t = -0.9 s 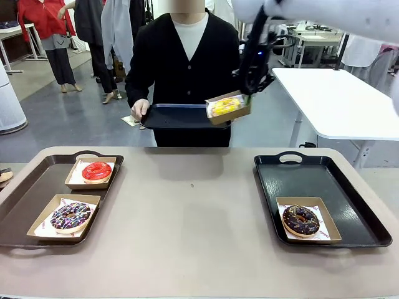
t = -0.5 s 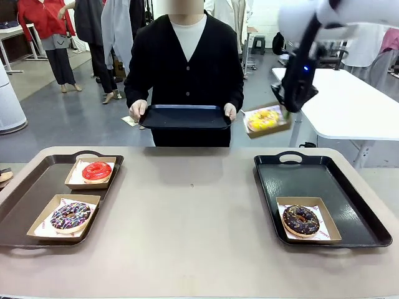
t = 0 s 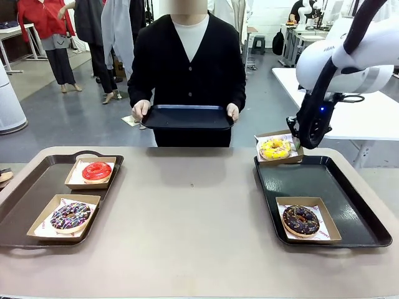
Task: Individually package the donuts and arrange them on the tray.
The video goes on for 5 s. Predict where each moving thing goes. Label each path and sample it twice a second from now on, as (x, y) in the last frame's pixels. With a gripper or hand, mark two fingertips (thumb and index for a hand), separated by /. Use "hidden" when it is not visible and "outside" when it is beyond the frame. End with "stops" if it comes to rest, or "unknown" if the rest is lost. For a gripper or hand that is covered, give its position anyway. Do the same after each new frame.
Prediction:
yellow donut in cardboard box: (279, 148) (279, 153) (279, 151) (279, 151) (282, 161) (284, 167) (284, 169) stops
small black serving tray: (188, 116) (190, 115) (215, 111) (239, 102) (258, 94) (280, 91) (301, 96) (321, 103) (338, 110) (341, 112) (341, 112)
human hand on the left: (144, 114)/(141, 120) (149, 113)/(147, 120) (176, 114)/(176, 121) (211, 106)/(212, 113) (248, 100)/(249, 105) (285, 100)/(286, 105) (311, 105)/(313, 110) (332, 112)/(335, 116) (349, 117)/(353, 121) (349, 118)/(355, 123) (340, 116)/(347, 122)
human hand on the right: (229, 115)/(234, 121) (234, 114)/(238, 119) (249, 104)/(251, 108) (263, 92)/(267, 95) (267, 82)/(272, 83) (275, 79)/(280, 79) (287, 83)/(293, 83) (302, 90)/(309, 90) (315, 97)/(322, 97) (319, 99)/(326, 98) (321, 99)/(326, 98)
robot's right gripper: (298, 146)/(298, 146) (298, 152)/(298, 152) (298, 151)/(298, 151) (298, 151)/(298, 151) (302, 159)/(302, 159) (303, 165)/(303, 165) (303, 165)/(300, 165) (308, 164)/(294, 164) (314, 162)/(290, 161) (319, 158)/(293, 156) (351, 161)/(330, 146)

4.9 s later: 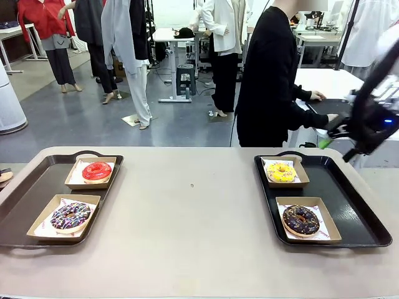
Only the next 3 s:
robot's right gripper: (341, 159)/(318, 148) (379, 166)/(372, 141) (381, 173)/(383, 149) stops

